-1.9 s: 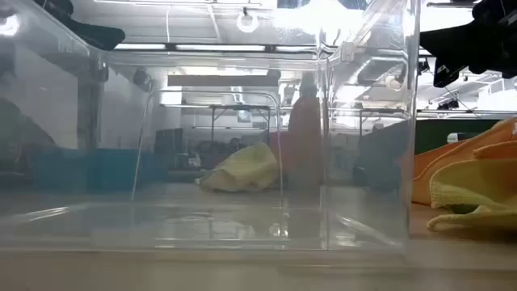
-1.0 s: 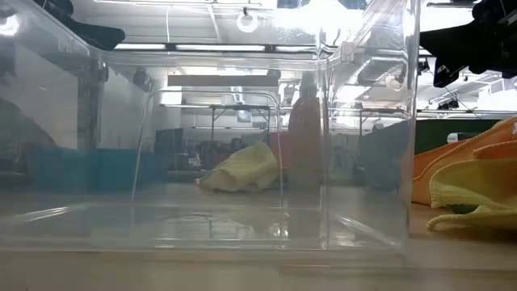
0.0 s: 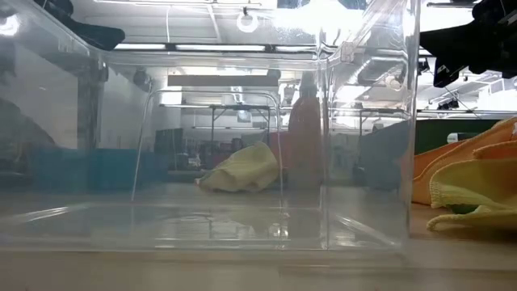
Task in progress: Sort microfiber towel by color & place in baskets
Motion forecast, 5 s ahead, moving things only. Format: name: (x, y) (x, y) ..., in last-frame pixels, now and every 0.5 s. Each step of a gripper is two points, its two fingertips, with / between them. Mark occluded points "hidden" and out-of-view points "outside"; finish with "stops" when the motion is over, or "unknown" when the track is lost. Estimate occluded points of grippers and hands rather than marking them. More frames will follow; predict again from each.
yellow microfiber towel: (241, 170) (241, 170) (241, 170) (241, 170) (241, 170) (241, 170) (241, 170) (234, 168) (227, 114) (226, 10) hidden
robot's left gripper: (130, 11)/(130, 11) (130, 11)/(130, 11) (130, 12)/(130, 12) (130, 8)/(130, 8) outside (219, 63)/(227, 54) (245, 130)/(261, 125) (231, 154)/(242, 155) (231, 54)/(231, 54) outside outside
robot's right gripper: (419, 37)/(419, 37) (419, 37)/(419, 38) (419, 37)/(419, 38) (419, 38)/(419, 38) (419, 38)/(419, 38) (419, 42)/(419, 42) (418, 44)/(418, 44) (418, 46)/(418, 46) (418, 49)/(418, 49) (418, 51)/(418, 51) (417, 55)/(417, 55)

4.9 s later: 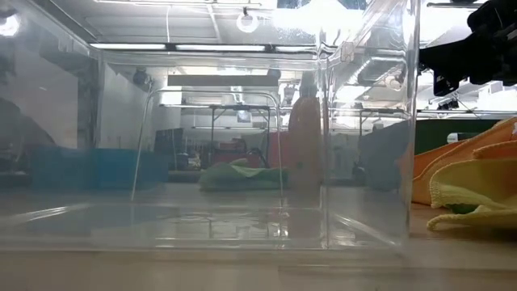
yellow microfiber towel: hidden (220, 93) (212, 117) (206, 136) stops
orange microfiber towel: (469, 163) (469, 163) (469, 163) (469, 163) (469, 163) (469, 163) (469, 163) (469, 163) (469, 163) (469, 163) (481, 139)
robot's right gripper: (417, 55)/(417, 55) (417, 55)/(417, 55) (417, 56)/(417, 56) (417, 56)/(417, 56) (418, 52)/(418, 52) outside outside outside outside outside outside

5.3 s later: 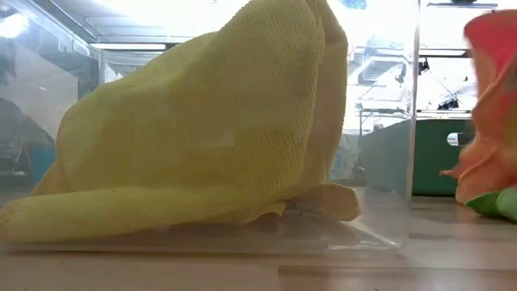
yellow microfiber towel: (206, 136) (206, 136) (206, 136) (208, 138) (216, 146) (220, 150) stops
yellow microfiber towel: hidden (428, 2) hidden (194, 22) (144, 60) (121, 77) stops
orange microfiber towel: (493, 115) (449, 161) (443, 172) (443, 172) (443, 172) (443, 172) (443, 172) (442, 166) (427, 116) (425, 92) (428, 113)
robot's right gripper: outside outside outside outside outside (422, 20)/(399, 41) (485, 102)/(461, 112) (458, 145)/(444, 144) (425, 17)/(425, 17) (433, 23)/(433, 23) (408, 84)/(408, 84)

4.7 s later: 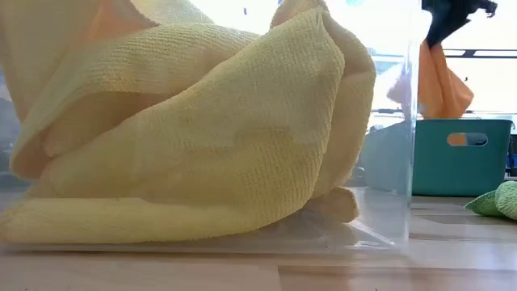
orange microfiber towel: (430, 97) (427, 123) hidden hidden hidden hidden hidden hidden hidden hidden hidden
orange microfiber towel: hidden hidden hidden hidden hidden hidden hidden hidden (317, 40) (313, 40) (297, 40)
robot's right gripper: (428, 49)/(428, 49) (427, 96)/(427, 96) (418, 96)/(427, 98) (393, 85)/(415, 97) (383, 77)/(404, 92) (383, 77)/(404, 92) (384, 77)/(404, 92) (354, 8)/(361, 41) outside outside/(325, 6) outside

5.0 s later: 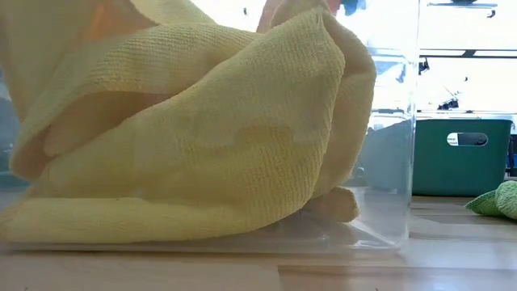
orange microfiber towel: (297, 40) (327, 36) (371, 71) (415, 105) (420, 119) (415, 129) (420, 115) (417, 119) (420, 120) (426, 118) (427, 116)
robot's right gripper: outside outside (401, 9)/(401, 9) (395, 84)/(395, 84) (409, 134)/(409, 134) (401, 138)/(414, 144) (403, 98)/(429, 107) (426, 131)/(455, 141) (433, 106)/(462, 108) (429, 127)/(456, 129) (421, 91)/(439, 101)

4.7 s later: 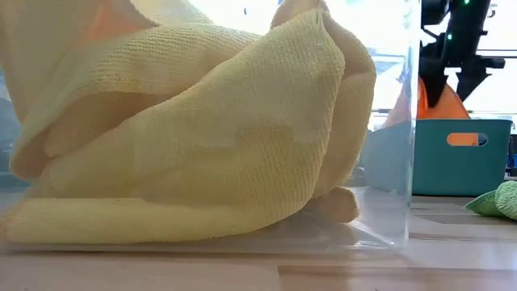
orange microfiber towel: (428, 117) (427, 116) (425, 114) (425, 118) (425, 120) (427, 128) (434, 136) (443, 147) stops
green microfiber towel: (498, 201) (498, 201) (498, 201) (498, 201) (498, 201) (498, 201) (498, 201) (498, 201) (498, 201) (498, 201) (484, 187)
robot's right gripper: (430, 105)/(454, 105) (470, 101)/(483, 112) (454, 80)/(469, 103) (424, 48)/(434, 81) (408, 103)/(418, 119) (398, 123)/(406, 128) (433, 159)/(442, 159) (408, 146)/(419, 146) (393, 115)/(405, 117) (448, 36)/(456, 57) outside

